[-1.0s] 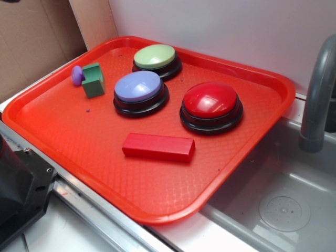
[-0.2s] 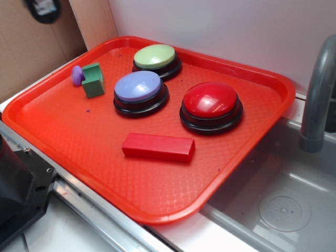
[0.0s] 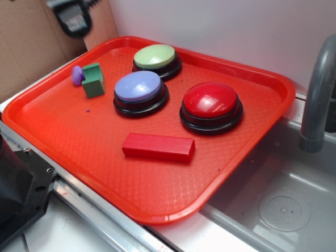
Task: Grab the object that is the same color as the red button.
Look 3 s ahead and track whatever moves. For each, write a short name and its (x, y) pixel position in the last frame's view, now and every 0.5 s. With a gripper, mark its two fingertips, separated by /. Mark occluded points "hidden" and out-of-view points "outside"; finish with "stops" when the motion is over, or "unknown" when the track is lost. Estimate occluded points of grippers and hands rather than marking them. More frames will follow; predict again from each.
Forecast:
red rectangular block: (159, 148) (159, 148) (159, 148) (159, 148) (156, 145) (146, 127) (129, 87)
robot's right gripper: (104, 14)/(104, 44) (152, 86)/(144, 119) (164, 128)/(158, 160) (167, 136)/(163, 167) (167, 141)/(165, 165) (148, 110)/(154, 133) (81, 43)/(97, 54)

